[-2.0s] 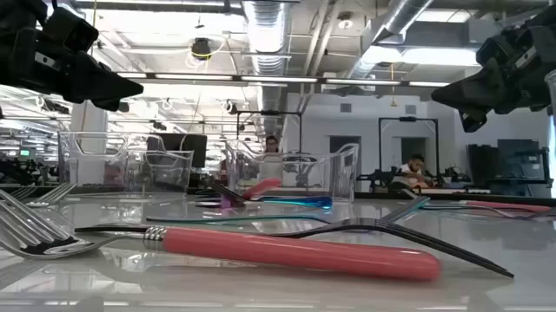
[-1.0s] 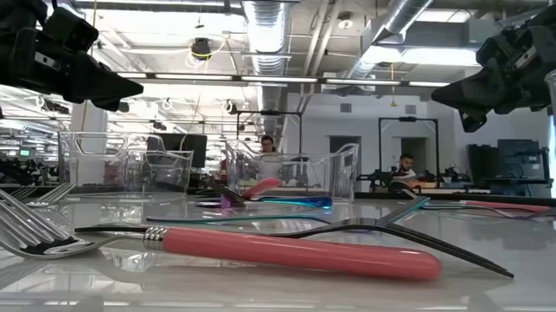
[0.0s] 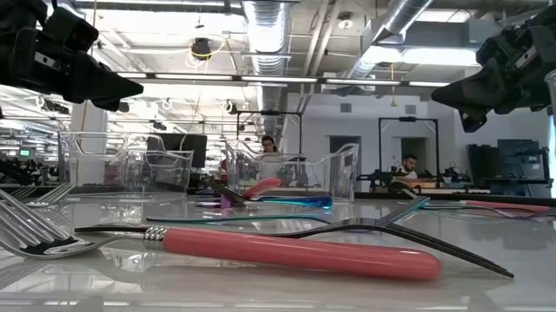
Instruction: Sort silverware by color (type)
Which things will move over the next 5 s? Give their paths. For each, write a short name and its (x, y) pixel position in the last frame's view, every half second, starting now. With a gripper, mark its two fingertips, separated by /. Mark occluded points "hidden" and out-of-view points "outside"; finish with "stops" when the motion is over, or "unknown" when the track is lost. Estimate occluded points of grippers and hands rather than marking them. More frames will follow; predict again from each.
clear plastic bin: (125, 164) (125, 164) (120, 164) (112, 164) stops
pink-handled fork: (483, 204) (483, 204) (483, 204) (483, 204) (483, 204) (483, 204) (483, 204) (484, 204) (487, 204) (496, 204) (496, 204)
robot's left gripper: (146, 88)/(146, 88) (145, 88)/(145, 88) (148, 79)/(148, 79) (151, 21)/(151, 21) (205, 43)/(205, 43) (226, 61)/(224, 57) (223, 70)/(223, 61) stops
robot's right gripper: (432, 98)/(431, 101) (432, 98)/(431, 101) (431, 99)/(430, 101) (428, 63)/(426, 66) (411, 98)/(411, 100) (410, 128)/(412, 130) (433, 176)/(443, 176) (457, 204)/(464, 198) (473, 204)/(476, 203) (459, 171)/(459, 171) (470, 179)/(479, 178)

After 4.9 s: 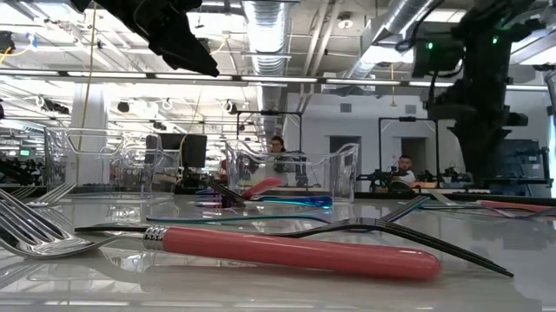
pink-handled fork: (496, 204) (495, 204) (494, 204) (476, 128) hidden hidden hidden hidden hidden hidden hidden
robot's left gripper: (220, 73)/(221, 64) (220, 73)/(221, 64) (220, 74)/(221, 63) (220, 73)/(220, 61) (222, 71)/(220, 61) (230, 59)/(228, 52) (232, 55)/(231, 46) stops
robot's right gripper: (470, 171)/(476, 170) (468, 206)/(483, 204) (472, 203)/(474, 203) (451, 136)/(455, 137) outside outside outside outside outside (515, 132)/(523, 135) (507, 199)/(512, 196)

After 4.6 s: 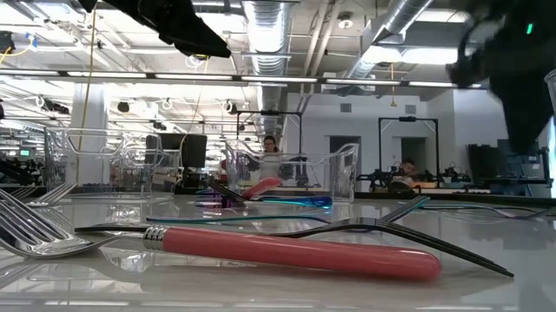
silver fork: (499, 209) (499, 209) (499, 209) (453, 146) (398, 99) (345, 94) (330, 89) stops
robot's left gripper: (232, 54)/(230, 44) (231, 55)/(231, 44) (231, 56)/(231, 43) (232, 57)/(233, 36) (266, 63)/(272, 33) (273, 80)/(280, 50) (272, 81)/(278, 51) (274, 73)/(276, 64) (275, 68)/(275, 68) (275, 70)/(276, 65) (274, 77)/(278, 62)
robot's right gripper: (514, 152)/(521, 152) (507, 204)/(510, 201) (521, 217)/(521, 216) (490, 155)/(490, 155) (386, 95)/(386, 95) (342, 94)/(342, 94) (329, 89)/(329, 89) stops

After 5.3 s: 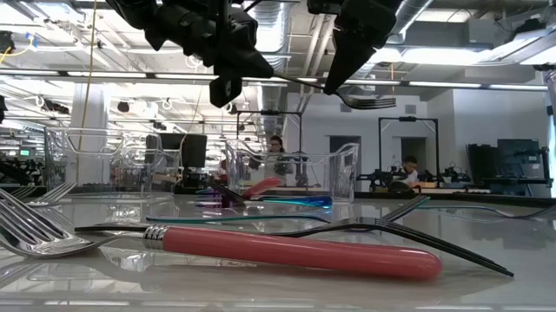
silver fork: (327, 88) (316, 99) (297, 143) (295, 169) (293, 194) stops
iridescent fork: (490, 211) (490, 211) (490, 211) (490, 211) (490, 211) (490, 211) (490, 211) (490, 211) (490, 211) (466, 186) (405, 126)
robot's left gripper: (276, 70)/(276, 70) (275, 80)/(275, 80) (269, 122)/(269, 122) (271, 130)/(271, 129) (267, 127)/(275, 113) (264, 82)/(271, 68) (257, 63)/(260, 45) (207, 19)/outside outside (215, 18)/outside (254, 56)/(263, 19)
robot's right gripper: (328, 90)/(328, 90) (340, 38)/(341, 47) outside/(423, 12) (415, 10)/(420, 27) (408, 4)/(414, 23) (410, 4)/(415, 24) (409, 42)/(414, 58) (447, 132)/(461, 135) (462, 209)/(478, 206) (475, 220)/(476, 220) (406, 100)/(405, 100)

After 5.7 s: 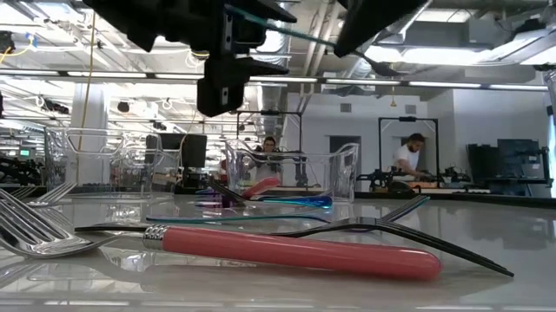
iridescent fork: (320, 42) (313, 37) (307, 33) (313, 48) (228, 55) (149, 110) (110, 152) (108, 168) (107, 183) (106, 192) (106, 192)
robot's left gripper: (295, 62)/(303, 17) (282, 34)/outside (279, 17)/(279, 16) (291, 40)/(291, 40) (251, 42)/(251, 42) (140, 108)/(140, 108) (118, 149)/(118, 149) (111, 154)/(120, 152) (140, 102)/(153, 95) (217, 65)/(223, 49) (296, 24)/outside
robot's right gripper: (343, 53)/(342, 54) (320, 39)/(319, 39) (317, 36)/(316, 36) (333, 41)/(319, 42) (435, 2)/(419, 13) (465, 5)/(456, 34) (458, 14)/(449, 43) (455, 5)/(446, 37) (458, 3)/(448, 36) outside/(433, 30) (434, 1)/(429, 33)

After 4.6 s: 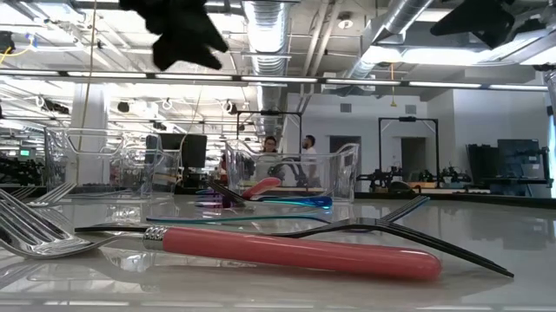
iridescent fork: (294, 218) (294, 218) (294, 218) (289, 217) (269, 178) (251, 18) (201, 31) (154, 47) (115, 86) (105, 127) (112, 176)
robot's left gripper: (228, 62)/(234, 45) (305, 37)/(298, 13) (306, 170)/(297, 167) (294, 235)/(287, 244) (290, 176)/(290, 176) outside (211, 18)/(211, 18) (153, 42)/(154, 42) (132, 87)/(132, 87) (138, 112)/(138, 112) (129, 140)/(129, 140)
robot's right gripper: outside/(431, 31) (434, 1)/(429, 33) (435, 1)/(429, 33) outside/(436, 32) outside/(435, 25) outside/(431, 23) outside/(429, 23) outside/(429, 23) outside/(429, 22) outside/(416, 17) outside

